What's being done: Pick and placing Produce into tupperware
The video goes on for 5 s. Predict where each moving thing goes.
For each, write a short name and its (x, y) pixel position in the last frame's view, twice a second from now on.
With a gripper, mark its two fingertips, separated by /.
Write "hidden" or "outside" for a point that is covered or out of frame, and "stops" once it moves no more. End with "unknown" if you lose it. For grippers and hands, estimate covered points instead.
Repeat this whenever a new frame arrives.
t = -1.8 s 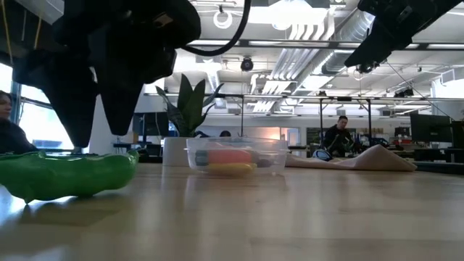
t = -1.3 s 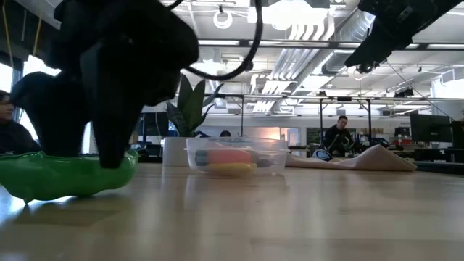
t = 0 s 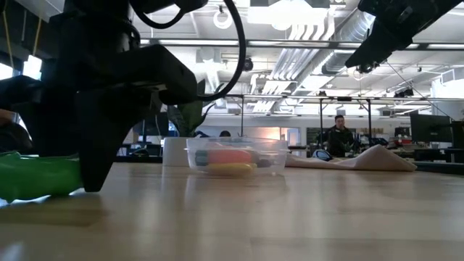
green toy pea pod: (30, 176) (45, 171) (59, 165) (179, 115) (248, 93) (235, 124) (229, 137) (236, 146) (247, 157) stops
orange toy carrot: (225, 157) (225, 157) (225, 157) (225, 157) (225, 157) (225, 157) (223, 158) (219, 158) (215, 158) stops
robot's left gripper: (81, 192)/(108, 193) (83, 193)/(104, 194) (107, 180)/(126, 180) (192, 127)/(208, 123) (251, 94)/(262, 89) (240, 125)/(251, 124) (235, 137)/(245, 137) (232, 137)/(249, 136) (214, 115)/(235, 112) (128, 52)/(139, 44) outside

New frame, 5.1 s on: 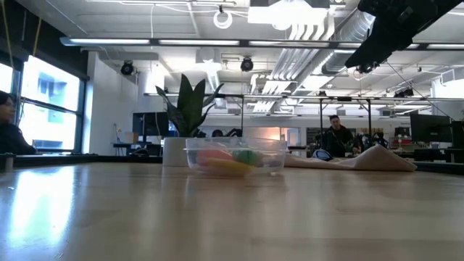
dark red toy produce: hidden hidden hidden hidden hidden hidden hidden hidden (40, 41) (172, 40) (276, 69)
robot's left gripper: outside outside outside outside outside outside outside outside outside (180, 46)/(189, 42) (274, 66)/(281, 62)

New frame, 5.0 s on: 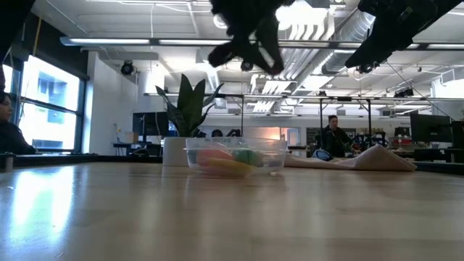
green toy pea pod: (247, 157) (247, 157) (247, 157) (236, 161) stops
dark red toy produce: (276, 69) (262, 126) (261, 131) (254, 157) (255, 161) stops
yellow toy corn: (228, 167) (228, 167) (228, 167) (218, 165) stops
robot's left gripper: (274, 66)/(281, 62) (259, 126)/(264, 125) (258, 133)/(264, 132) (252, 146)/(257, 146) (254, 143)/(260, 143) (251, 134)/(264, 133) (229, 62)/(236, 59) (207, 1)/(207, 1) outside outside outside

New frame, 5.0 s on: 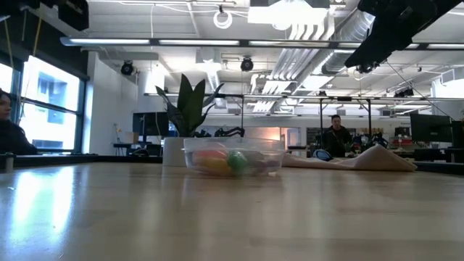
robot's left gripper: outside outside (90, 24)/(89, 23) (89, 39)/(88, 38) stops
robot's right gripper: (346, 66)/(346, 66) (346, 66)/(346, 66) (346, 66)/(346, 66) (346, 66)/(346, 66) (330, 34)/(330, 34) outside outside (370, 41)/(370, 41) (363, 70)/(363, 70) stops

